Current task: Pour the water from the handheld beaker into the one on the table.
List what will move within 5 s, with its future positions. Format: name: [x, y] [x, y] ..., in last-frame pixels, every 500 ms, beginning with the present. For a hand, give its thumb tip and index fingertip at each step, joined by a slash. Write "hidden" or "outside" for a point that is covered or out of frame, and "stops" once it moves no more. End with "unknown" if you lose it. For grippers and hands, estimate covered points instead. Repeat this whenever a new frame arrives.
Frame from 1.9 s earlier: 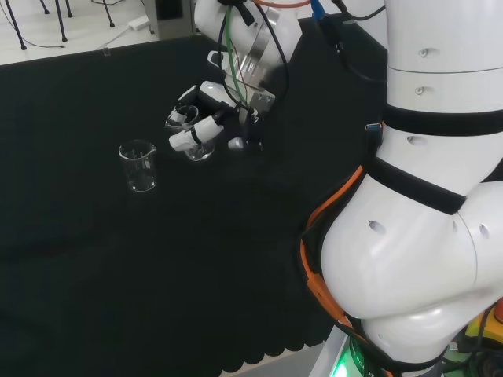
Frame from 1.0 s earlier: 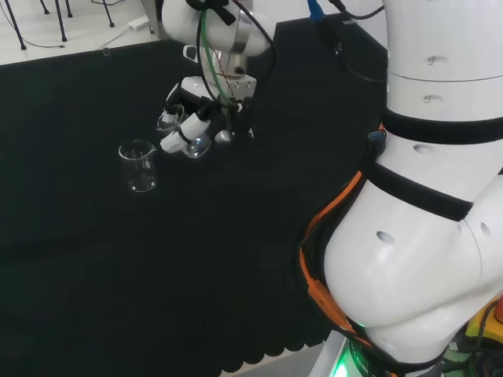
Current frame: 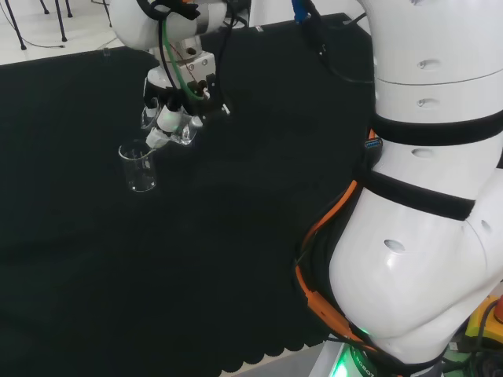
clear glass beaker: [168, 123] [169, 126] [169, 128] [169, 130] [168, 131] [167, 131] [165, 132] [163, 132] [159, 131] [157, 131] [155, 131]
white and black robot hand: [152, 144]/[150, 115] [154, 147]/[150, 118] [156, 151]/[150, 121] [157, 154]/[150, 123] [156, 155]/[149, 124] [156, 156]/[149, 126] [156, 158]/[148, 127] [154, 159]/[146, 129] [151, 159]/[143, 129] stops

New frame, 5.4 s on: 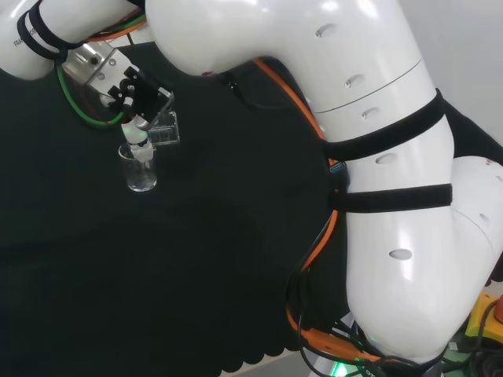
clear glass beaker: [153, 130] [152, 130] [152, 130] [152, 130] [153, 130] [154, 129] [155, 126] [157, 123] [159, 119] [163, 115] [167, 112]
white and black robot hand: [145, 159]/[138, 130] [145, 159]/[138, 130] [145, 159]/[138, 130] [146, 159]/[138, 130] [147, 159]/[139, 130] [147, 158]/[139, 129] [147, 155]/[140, 126] [147, 151]/[141, 122] [146, 145]/[142, 117] [148, 137]/[146, 110] [151, 134]/[149, 106]

